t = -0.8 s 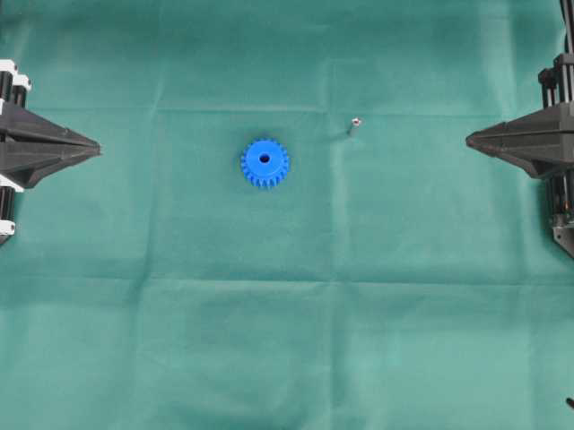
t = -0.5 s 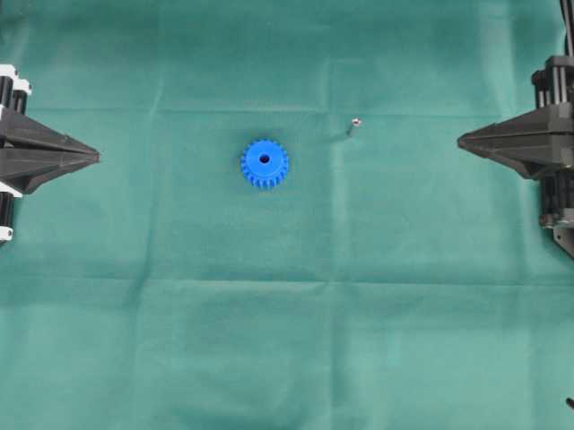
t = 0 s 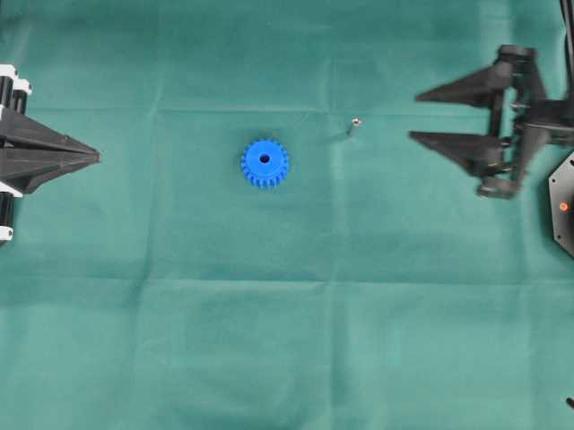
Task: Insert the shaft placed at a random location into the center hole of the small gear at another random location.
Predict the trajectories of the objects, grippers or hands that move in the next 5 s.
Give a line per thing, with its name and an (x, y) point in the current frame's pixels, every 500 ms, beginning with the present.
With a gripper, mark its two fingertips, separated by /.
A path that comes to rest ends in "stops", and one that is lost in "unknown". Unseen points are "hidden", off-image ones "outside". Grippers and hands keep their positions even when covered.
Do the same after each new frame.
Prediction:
small metal shaft: (354, 127) (354, 127) (354, 125) (354, 123) (356, 111) (345, 115) (307, 128) (278, 140) (262, 148) (263, 150) (265, 155)
robot's right gripper: (402, 139)/(409, 87) (352, 142)/(363, 95) (338, 138)/(351, 96) (343, 120)/(345, 113) (344, 106)/(346, 98) (344, 103)/(346, 95) (294, 123)/(295, 116) (252, 141)/(253, 133) (247, 143)/(248, 135) (249, 149)/(250, 141) (250, 152)/(251, 145)

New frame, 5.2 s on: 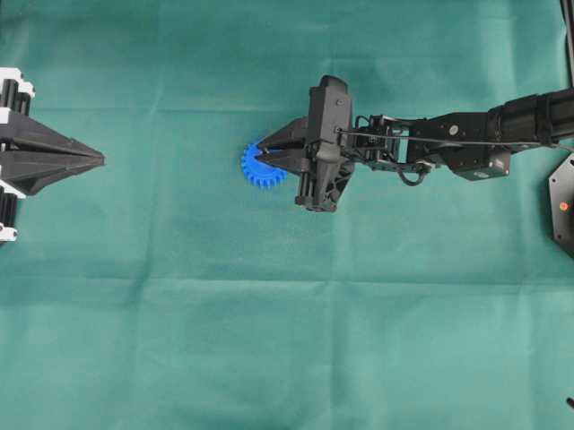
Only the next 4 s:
robot's right gripper: (251, 154)/(252, 147) (251, 155)/(252, 148) (251, 157)/(252, 150) (251, 158)/(252, 148) (249, 172)/(254, 133) (246, 165)/(252, 124) (272, 168)/(277, 128) (295, 169)/(300, 128) (296, 169)/(301, 129)

